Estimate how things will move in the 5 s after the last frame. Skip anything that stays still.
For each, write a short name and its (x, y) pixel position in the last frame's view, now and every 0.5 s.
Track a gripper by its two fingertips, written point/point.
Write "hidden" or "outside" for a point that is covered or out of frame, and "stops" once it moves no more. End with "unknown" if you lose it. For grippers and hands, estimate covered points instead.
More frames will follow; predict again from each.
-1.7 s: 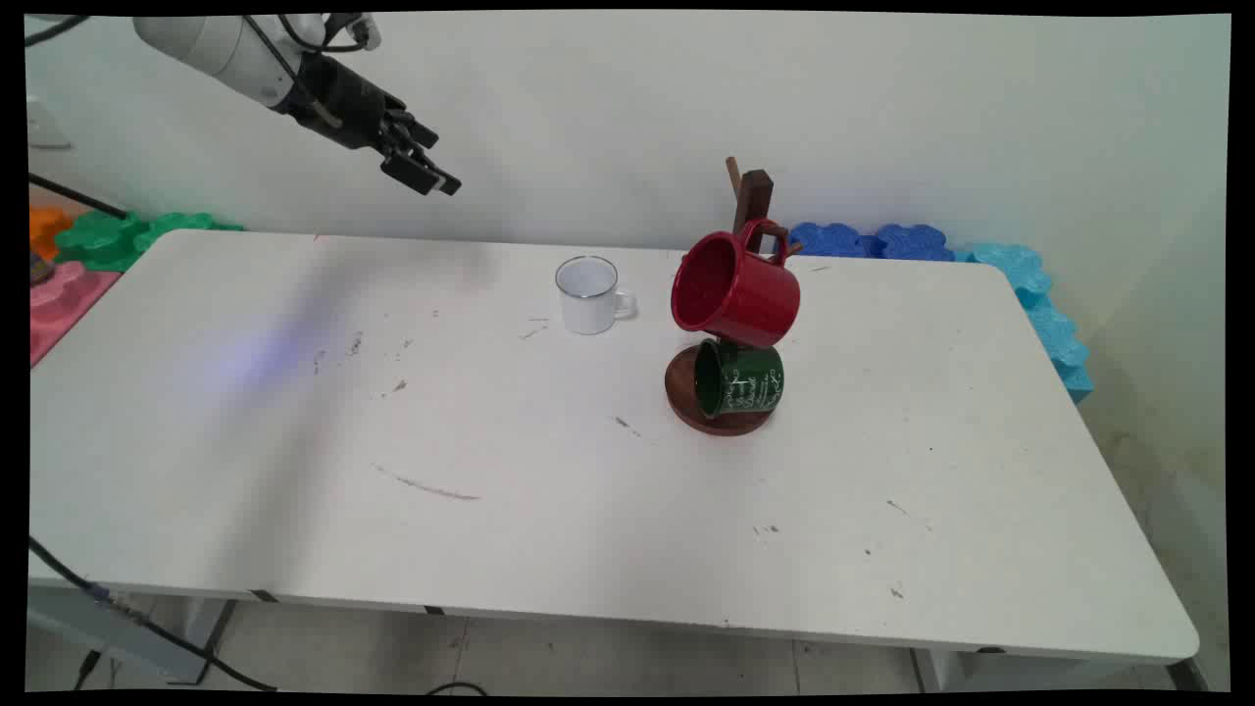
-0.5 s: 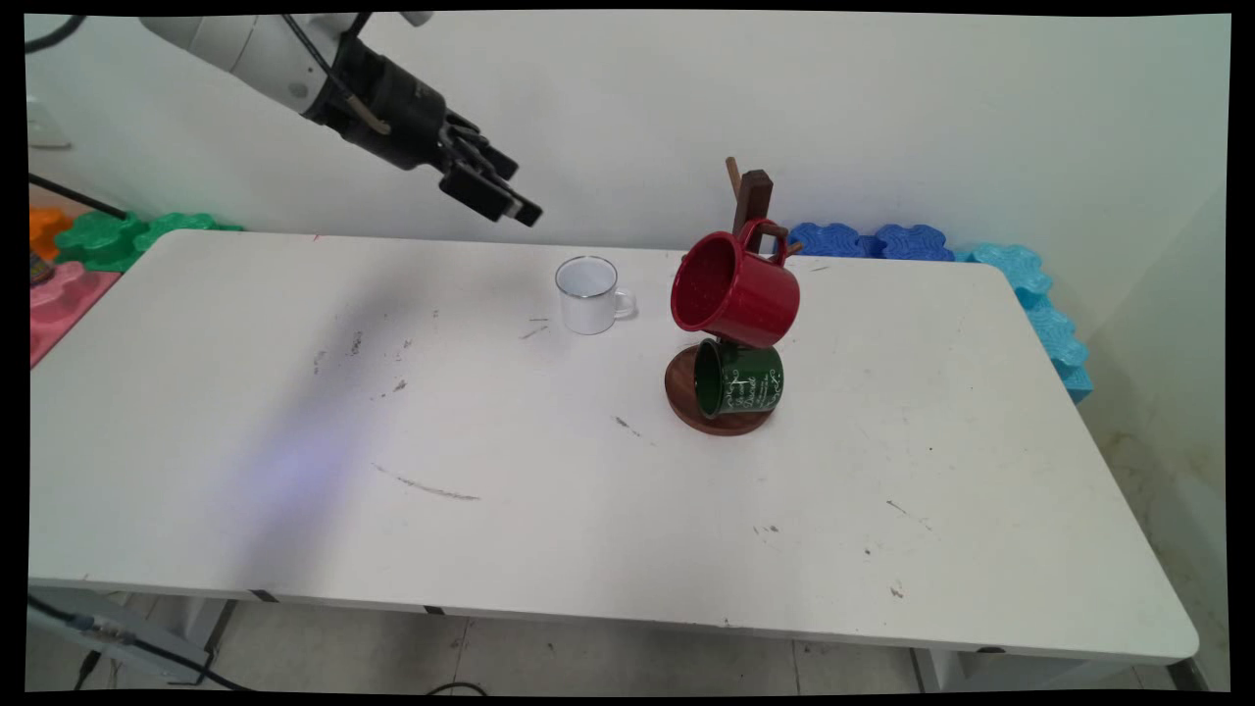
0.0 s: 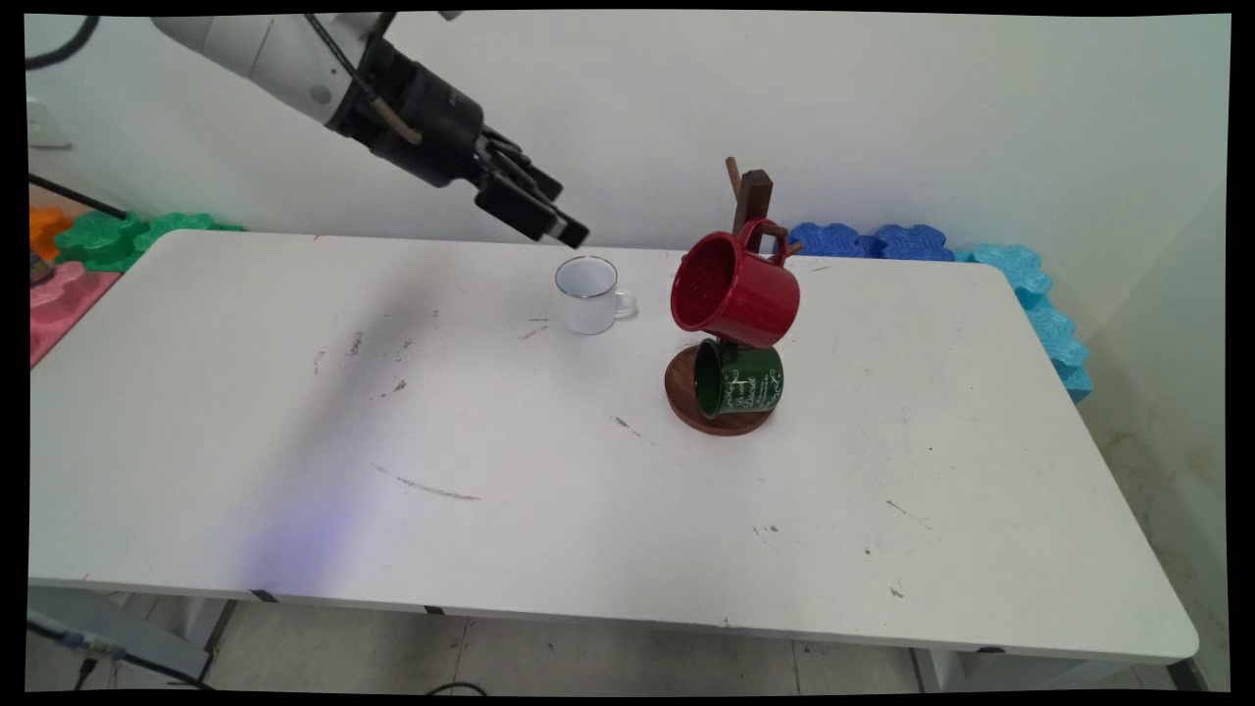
black robot gripper: (582, 239)/(559, 192) (644, 269)/(614, 224) (699, 285)/(662, 246) (735, 290)/(693, 255) (761, 293)/(716, 261) (783, 294)/(736, 264) (790, 299)/(741, 270) (781, 300)/(748, 280) (770, 300)/(755, 291) stops

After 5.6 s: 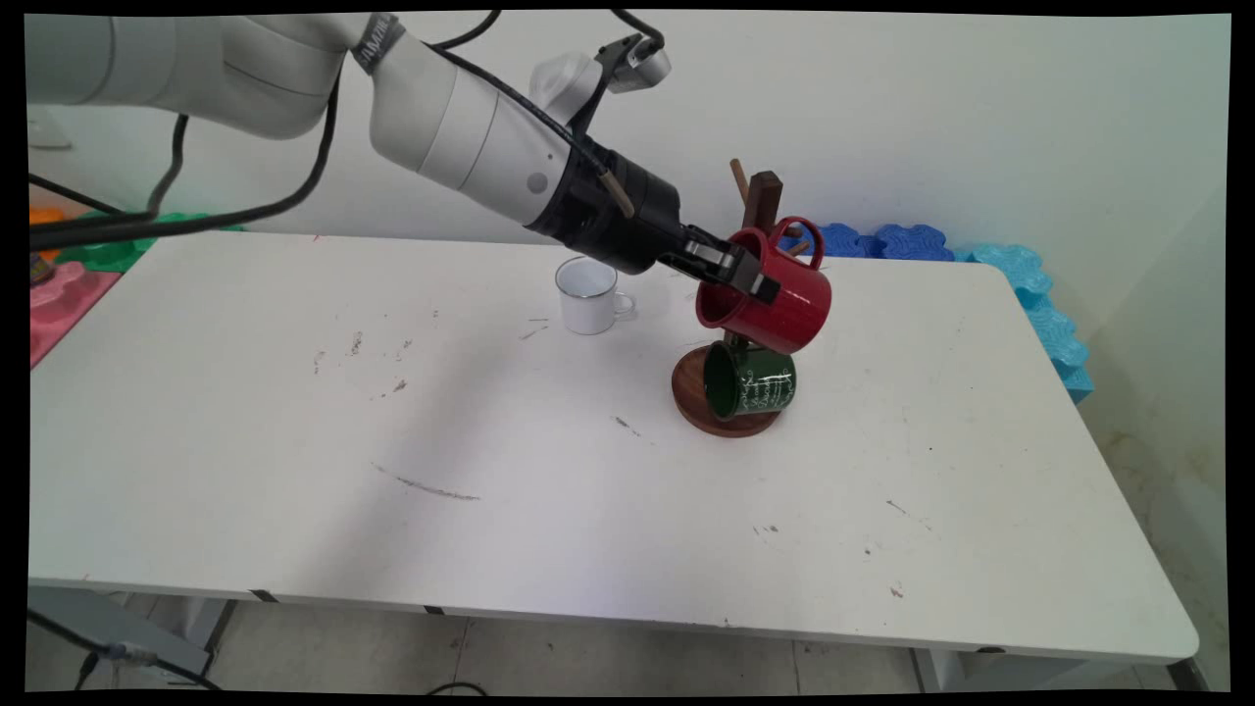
red mug: (767, 288) (774, 298) (777, 317) (754, 340) (710, 361) (655, 368) (606, 365) (580, 348) (575, 341) (571, 335) (566, 343)
black robot gripper: (777, 294)/(767, 288) (781, 300)/(771, 295) (779, 317)/(769, 310) (750, 339)/(742, 331) (702, 359)/(696, 351) (641, 372)/(637, 364) (588, 371)/(588, 363) (561, 356)/(561, 350) (555, 352)/(556, 346) (552, 350)/(554, 344) (544, 361)/(548, 355)

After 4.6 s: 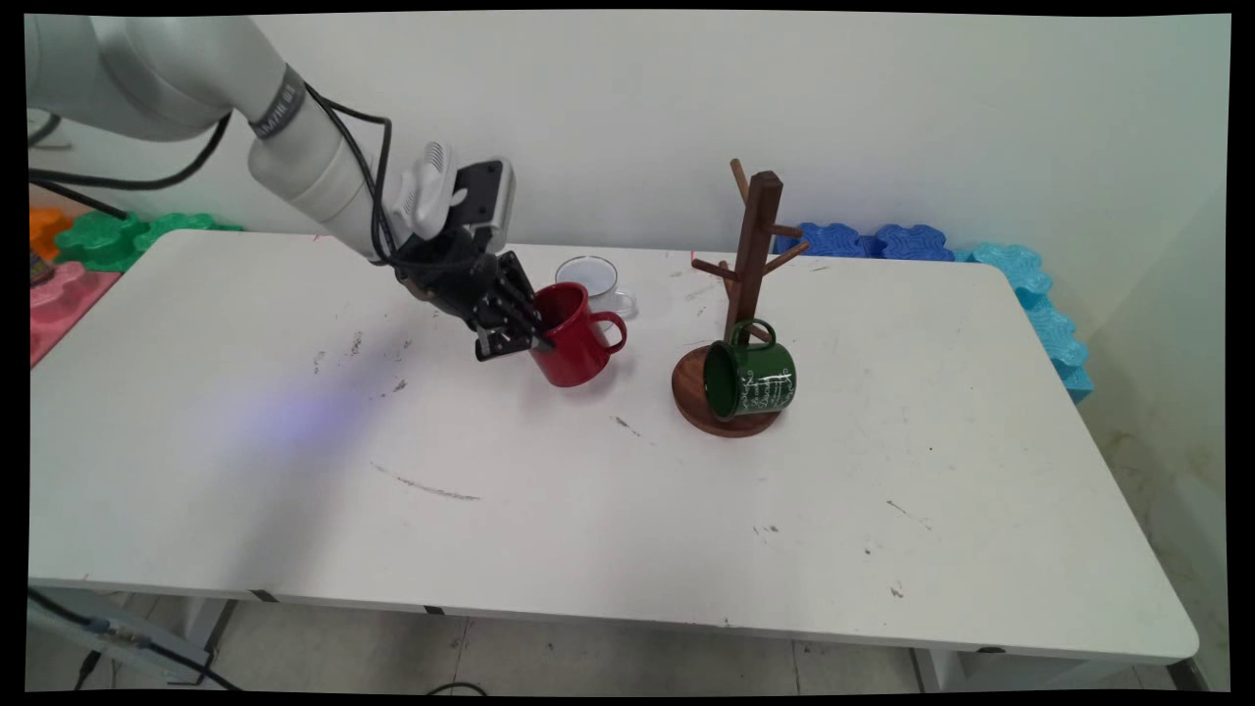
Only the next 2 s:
red mug: (571, 333) (565, 346) (563, 351) (561, 361) (561, 363)
black robot gripper: (551, 349)/(553, 343) (543, 363)/(547, 357) (542, 369)/(546, 363) (537, 378)/(542, 371) (527, 400)/(546, 346)

